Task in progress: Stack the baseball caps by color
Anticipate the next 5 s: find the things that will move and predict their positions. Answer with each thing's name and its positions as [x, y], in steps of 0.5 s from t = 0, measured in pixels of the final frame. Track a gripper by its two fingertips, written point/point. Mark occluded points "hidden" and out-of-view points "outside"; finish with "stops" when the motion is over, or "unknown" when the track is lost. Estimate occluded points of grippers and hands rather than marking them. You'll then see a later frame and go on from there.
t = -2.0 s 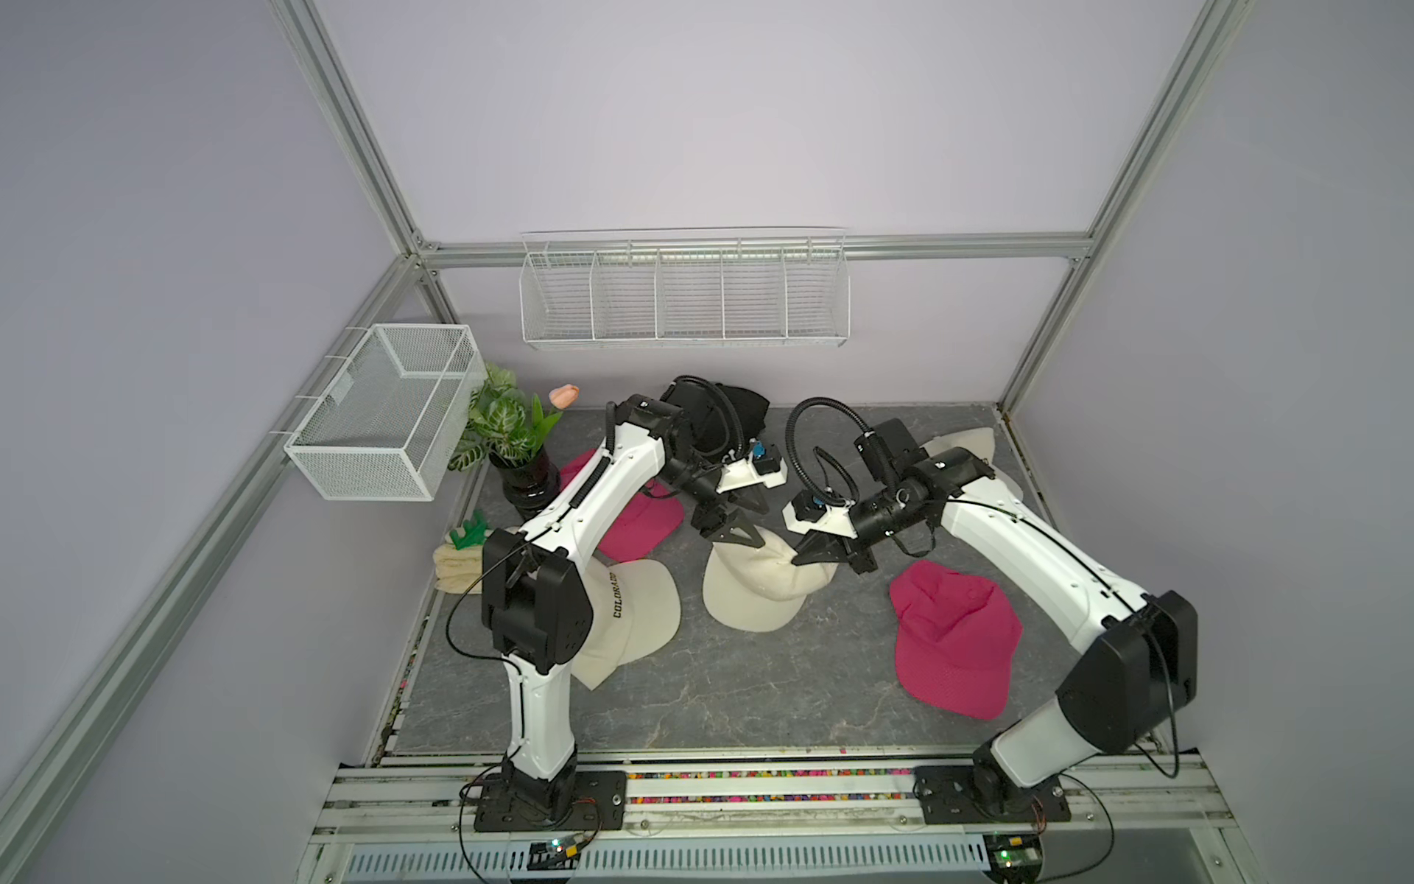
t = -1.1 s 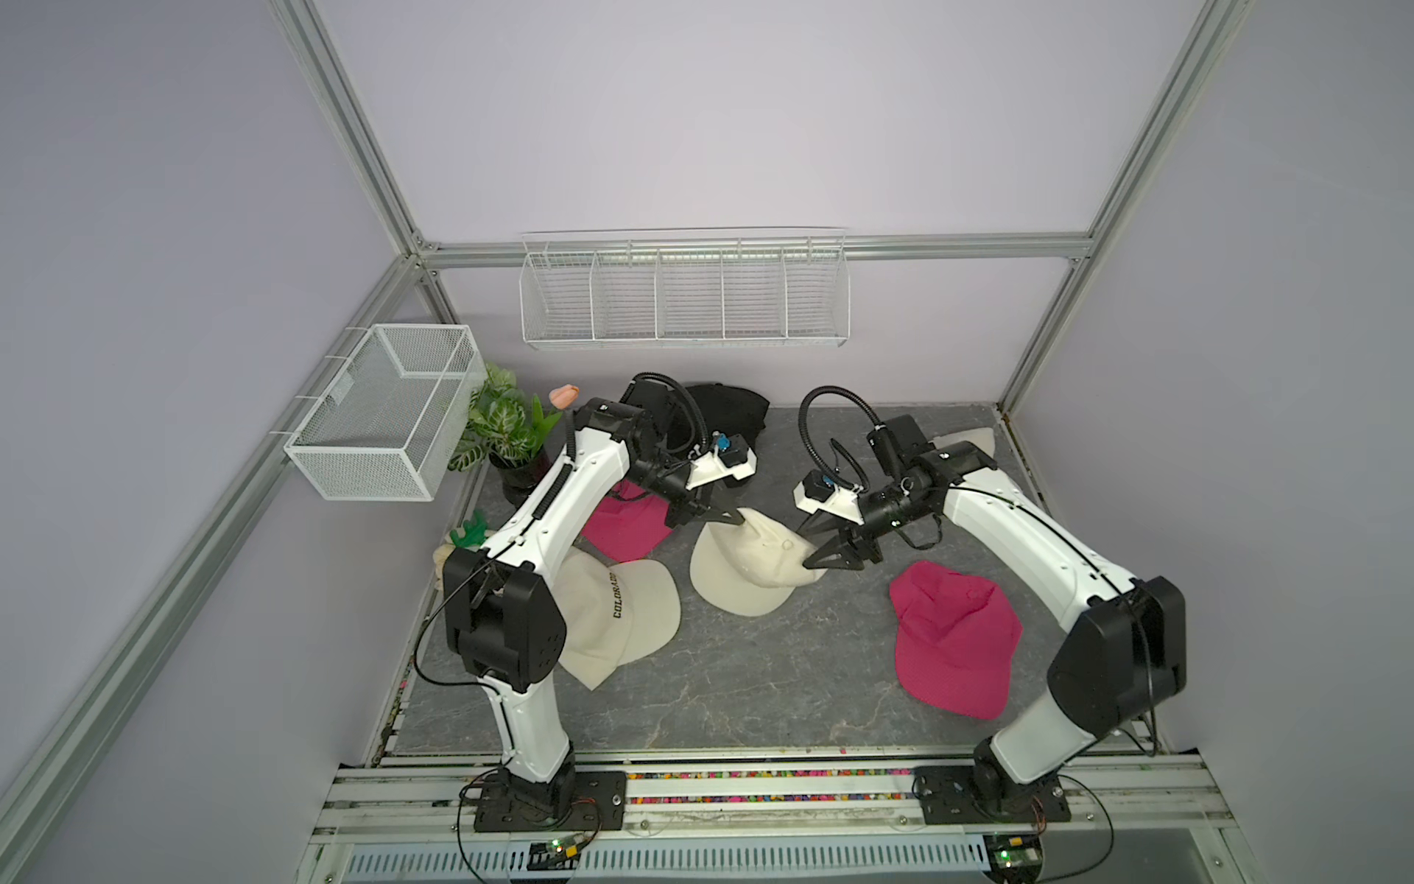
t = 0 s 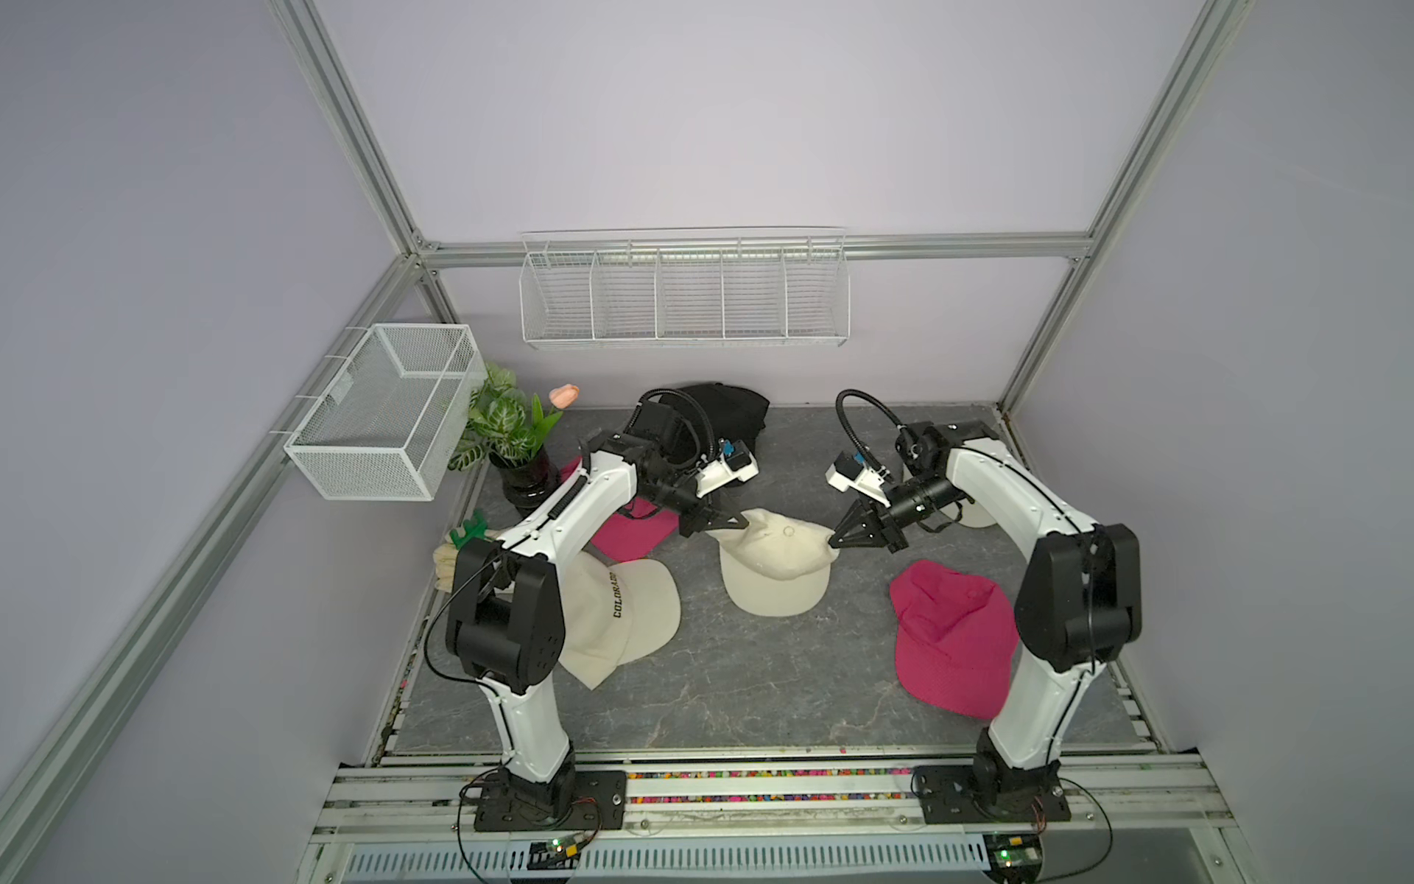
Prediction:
cream Colorado baseball cap: [775, 561] [769, 552] [765, 545] [764, 544] [764, 544] [768, 540] [772, 528] stops
robot's left gripper: [746, 522]/[746, 524] [745, 503]/[746, 505] [698, 454]/[740, 475] [685, 495]/[732, 491] [696, 538]/[739, 523] [716, 547]/[753, 529] [723, 534]/[759, 516] [694, 519]/[737, 502] [604, 525]/[658, 504] [561, 596]/[610, 562] [594, 593]/[634, 555]
robot's right gripper: [832, 546]/[832, 545] [829, 534]/[831, 531] [846, 475]/[887, 473] [896, 503]/[944, 514] [835, 531]/[869, 547] [801, 536]/[831, 553] [786, 513]/[815, 530] [799, 506]/[829, 524] [785, 512]/[814, 524] [717, 530]/[743, 528] [675, 577]/[706, 573]

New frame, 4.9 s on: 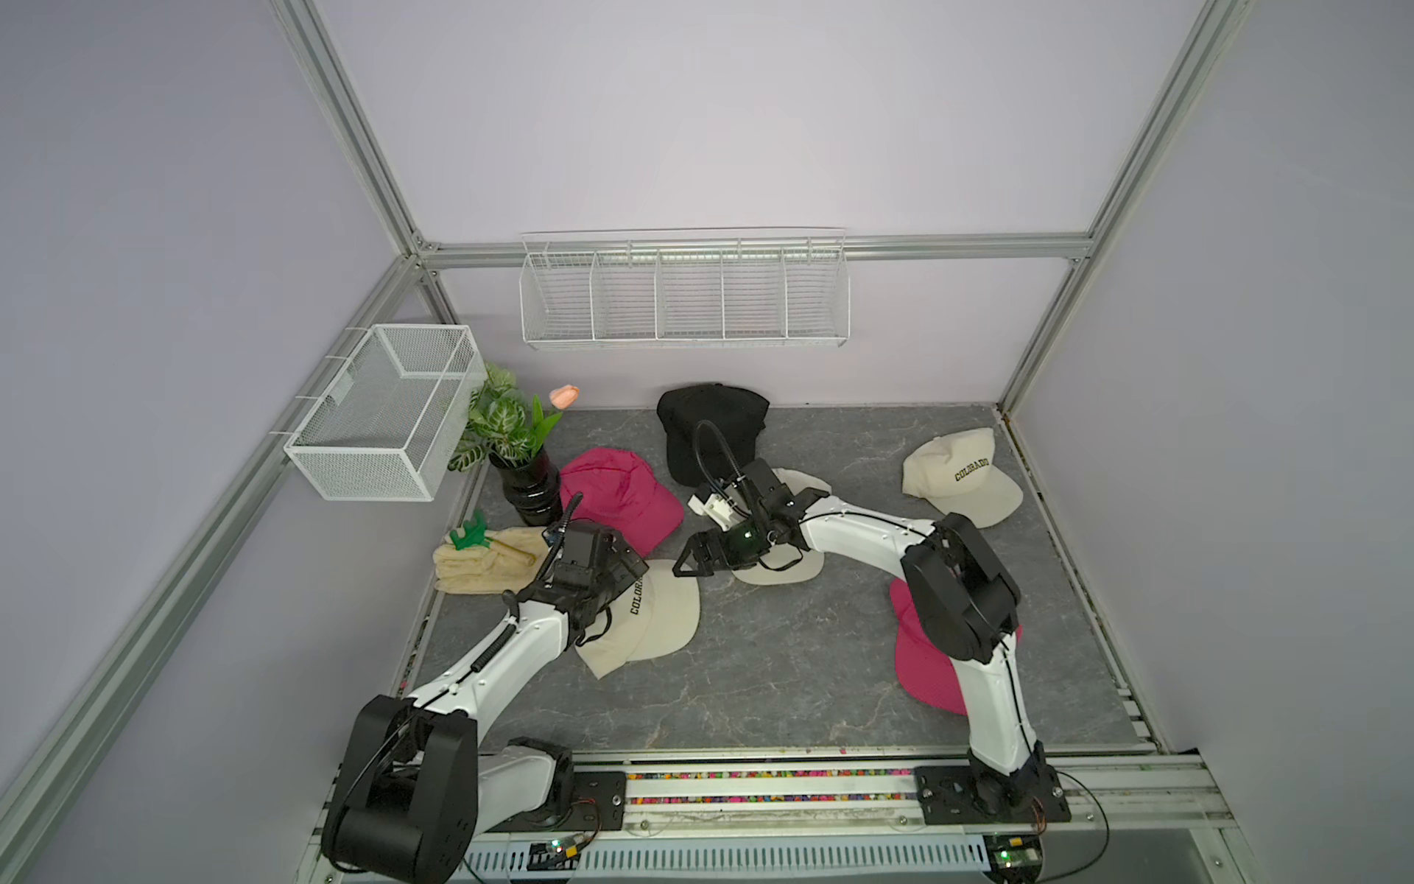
cream Colorado baseball cap: [630, 610] [624, 602] [619, 594] [683, 513] [751, 432] [794, 396] [802, 379] [784, 388] [762, 403] [777, 454] [790, 472]
robot's left gripper: [590, 594]/[632, 556] [598, 590]/[637, 551] [589, 575]/[631, 537] [608, 483]/[650, 453] [672, 454]/[704, 431] [743, 439]/[765, 422] [761, 436]/[774, 419] [775, 421]/[775, 421] [726, 435]/[728, 436] [731, 488]/[732, 490] [741, 497]/[742, 499]
robot's right gripper: [675, 571]/[707, 567] [677, 587]/[696, 588] [674, 569]/[675, 569] [725, 525]/[727, 525] [780, 470]/[781, 470] [815, 448]/[815, 448] [828, 431]/[828, 432] [803, 440]/[811, 450] [831, 444]/[870, 435] [860, 470]/[888, 438] [843, 499]/[859, 463]

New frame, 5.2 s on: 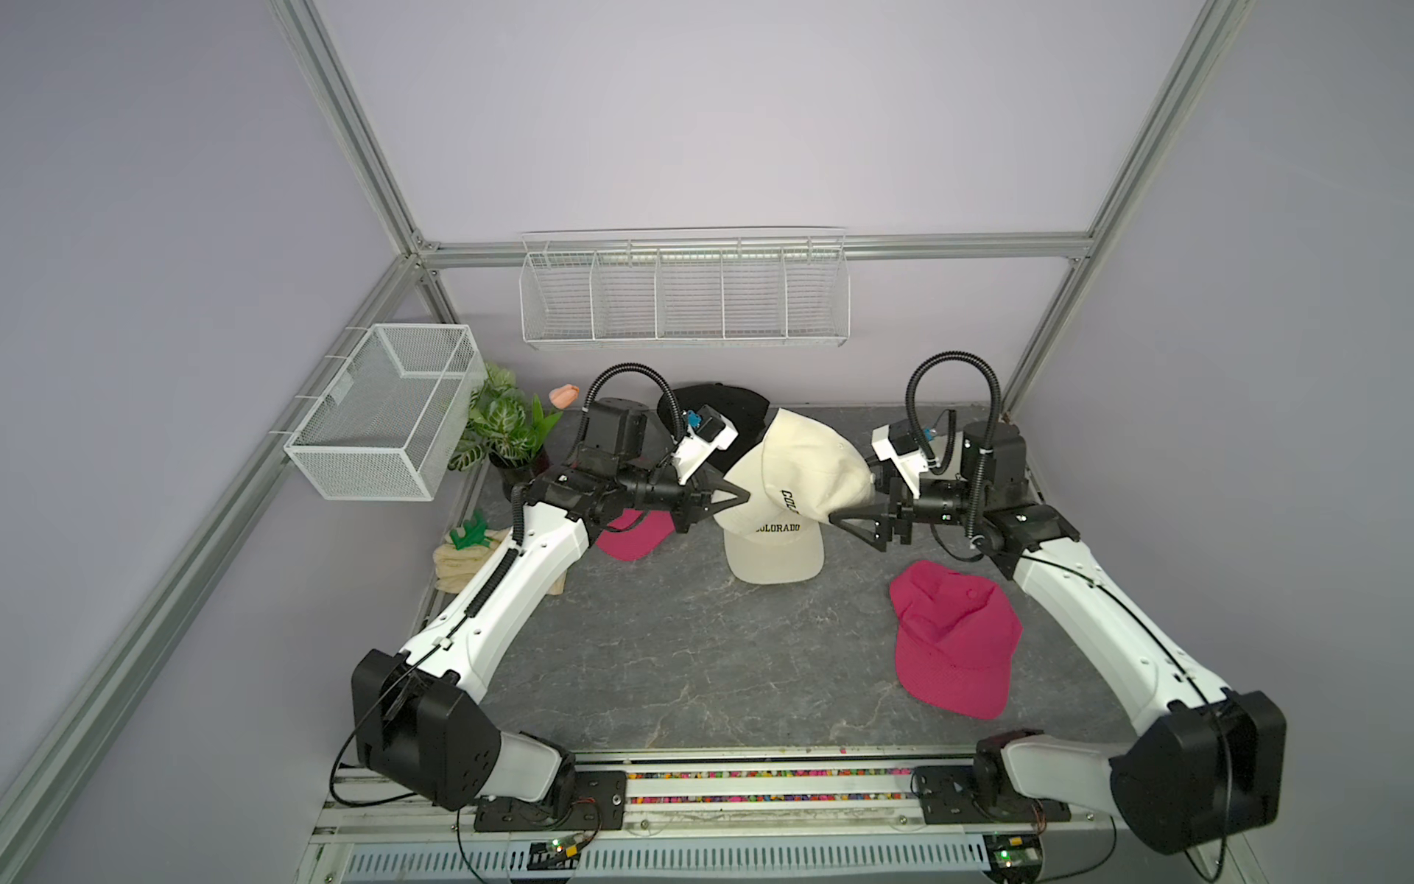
cream Colorado baseball cap: [793, 471] [787, 467] [781, 463] [775, 460] [809, 543] [799, 577] [783, 595] [775, 608] [761, 600] [740, 581] [742, 572]
robot's left gripper: [745, 493]/[746, 495] [743, 475]/[744, 477] [739, 467]/[740, 469] [732, 458]/[736, 462] [671, 437]/[709, 456] [690, 444]/[732, 485] [748, 505]/[760, 560] [769, 540]/[771, 581] [765, 550]/[765, 552] [721, 518]/[721, 520] [715, 520]/[715, 522]
robot's right gripper: [829, 517]/[837, 476] [825, 520]/[824, 501] [820, 513]/[820, 508] [815, 496]/[816, 492] [804, 510]/[804, 507] [793, 554]/[793, 550] [789, 596]/[787, 592] [787, 605]/[785, 600] [787, 594]/[783, 582] [798, 595]/[790, 567] [808, 601]/[800, 576]

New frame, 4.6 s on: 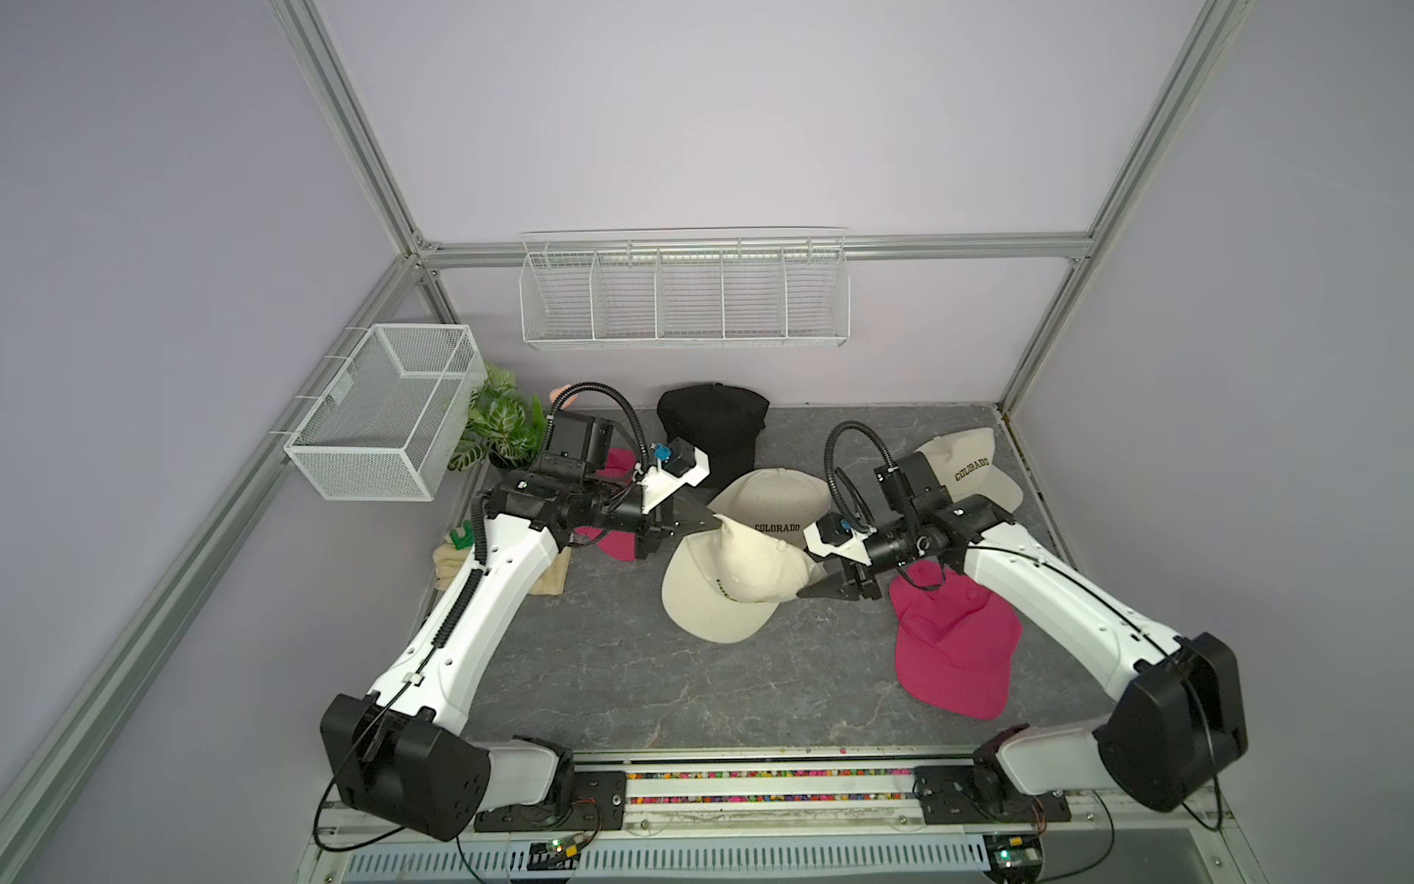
cream Colorado baseball cap: [736, 577] [743, 571] [751, 566] [778, 558] [778, 534] [771, 530] stops
robot's left gripper: [718, 519]/[718, 521] [715, 520]/[715, 522] [720, 507]/[721, 509] [743, 500]/[744, 502] [740, 483]/[741, 484] [735, 485]/[736, 486] [705, 465]/[731, 476] [666, 423]/[717, 427] [696, 427]/[743, 434] [705, 424]/[751, 438] [703, 446]/[747, 462]
robot's right gripper: [798, 595]/[791, 567] [810, 602]/[803, 579] [823, 568]/[823, 566] [846, 535]/[846, 533] [843, 514]/[842, 512] [833, 499]/[834, 497] [829, 496]/[846, 483] [824, 516]/[854, 485] [780, 586]/[798, 534] [783, 622]/[783, 571] [783, 585]/[784, 557]

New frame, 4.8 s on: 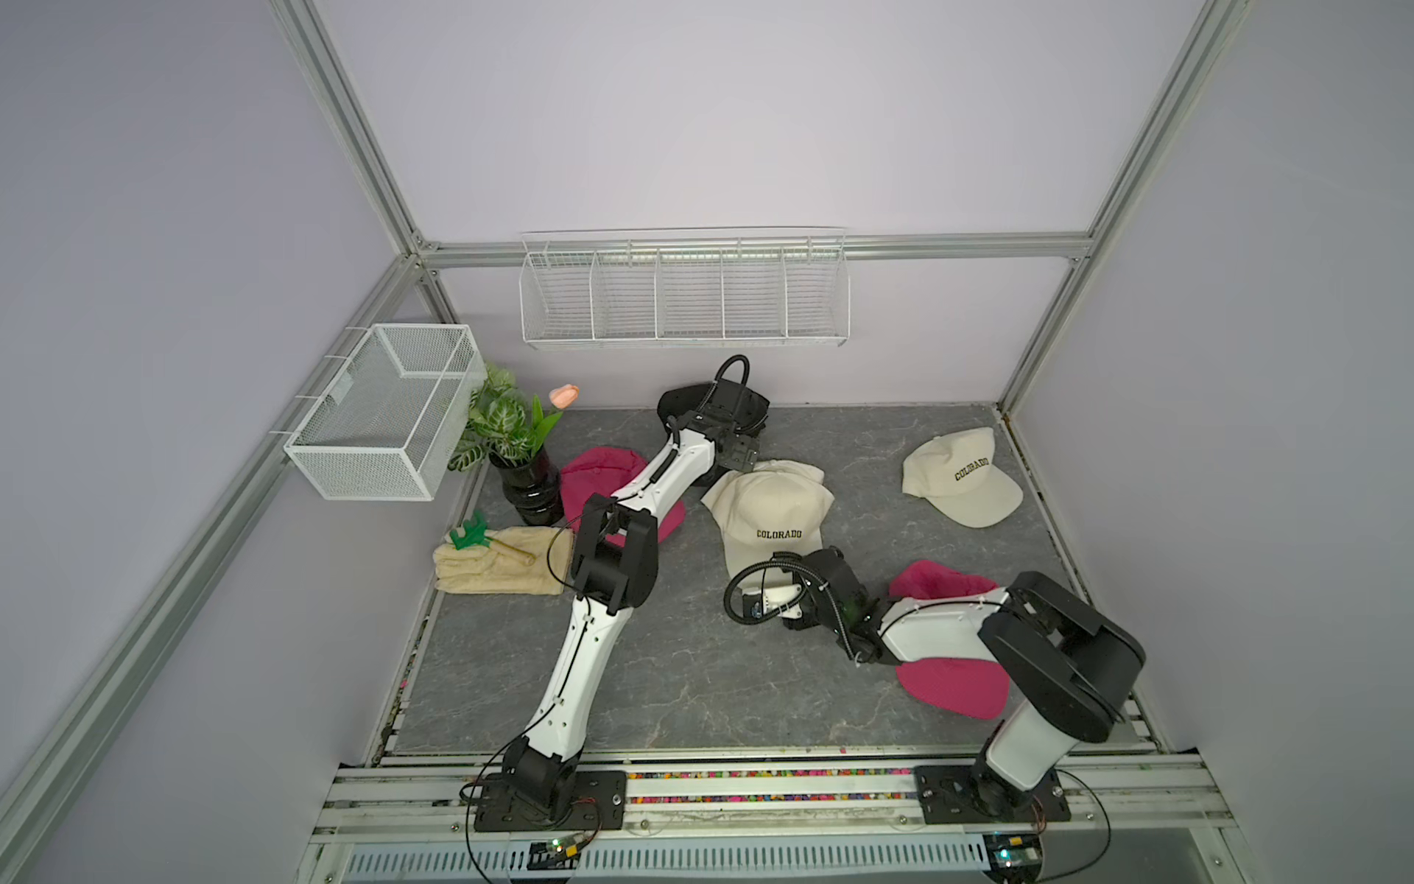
robot's left gripper: [703, 441]/[748, 456] [703, 446]/[747, 462] [705, 445]/[748, 464] [708, 446]/[751, 464] [716, 418]/[761, 436] [686, 405]/[738, 421] [655, 424]/[710, 426] [641, 443]/[696, 433] [625, 462]/[678, 442] [616, 470]/[668, 448] [628, 471]/[680, 452]
robot's right gripper: [780, 595]/[780, 559] [790, 567]/[791, 542] [795, 566]/[792, 537] [792, 564]/[788, 536] [758, 581]/[757, 552] [752, 588]/[759, 542] [791, 514]/[826, 486] [931, 462]/[970, 482] [1016, 487]/[1050, 521] [1004, 491]/[1026, 524] [994, 487]/[1006, 515]

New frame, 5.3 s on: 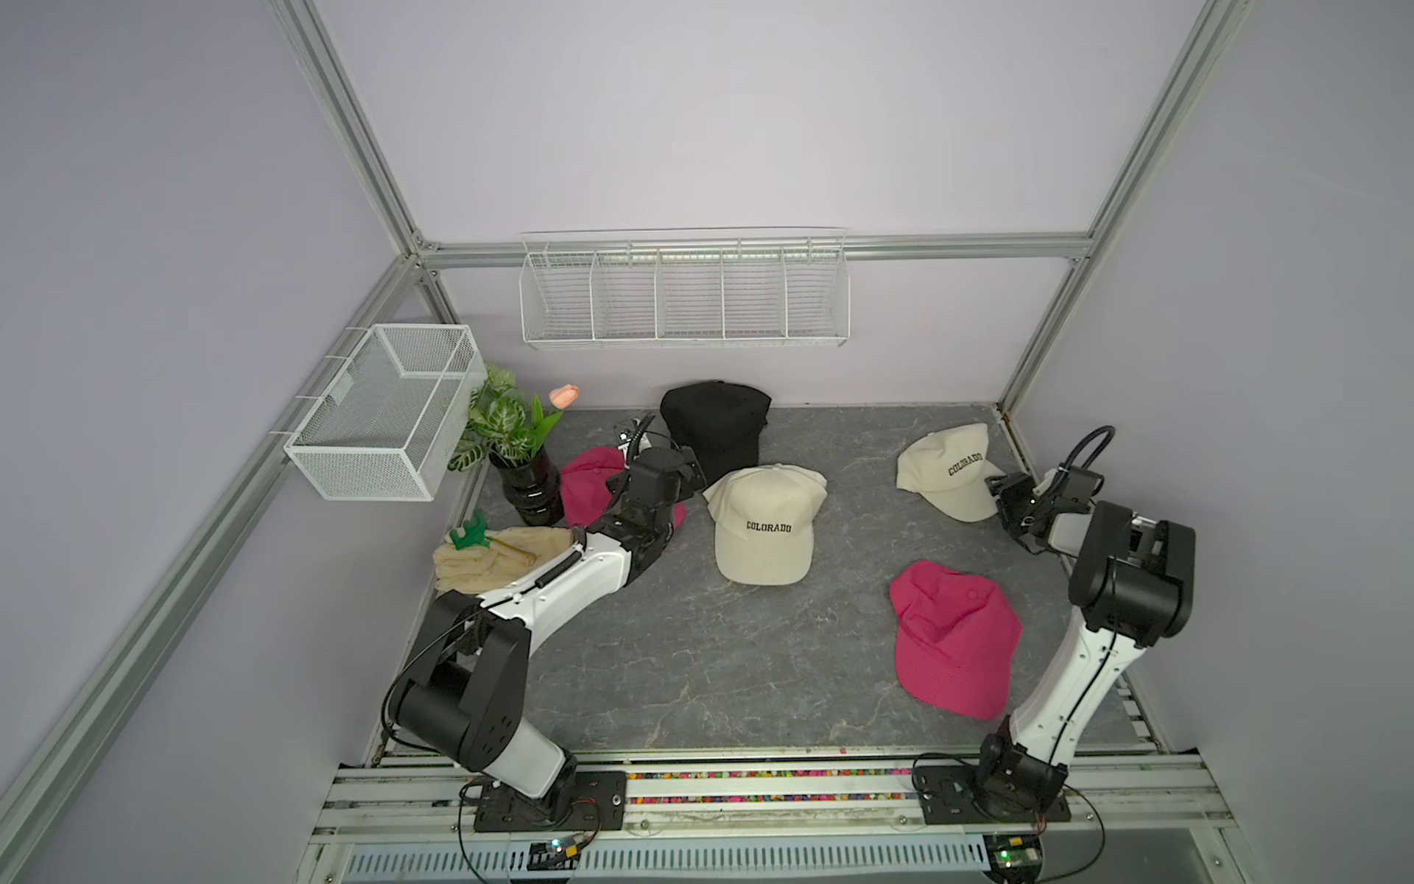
cream Colorado baseball cap: [954, 471] [952, 462] [945, 443] [937, 425] [905, 418] [881, 405] [865, 391] [809, 400] [762, 411] [765, 439] [779, 471]
robot's left gripper: [632, 470]/[685, 451] [647, 470]/[699, 454] [700, 448]/[746, 435] [780, 450]/[814, 436] [840, 447]/[863, 436] [852, 442]/[869, 431] [854, 443]/[867, 433] [826, 434]/[827, 433] [761, 448]/[763, 449] [747, 474]/[749, 476] [738, 516]/[740, 518]
robot's right gripper: [987, 479]/[995, 501] [993, 476]/[994, 477] [986, 476]/[985, 478] [967, 457]/[966, 458] [936, 453]/[936, 454] [912, 444]/[912, 445] [897, 428]/[897, 429] [872, 436]/[871, 455] [865, 430]/[886, 452] [896, 433]/[935, 438] [874, 456]/[907, 439]

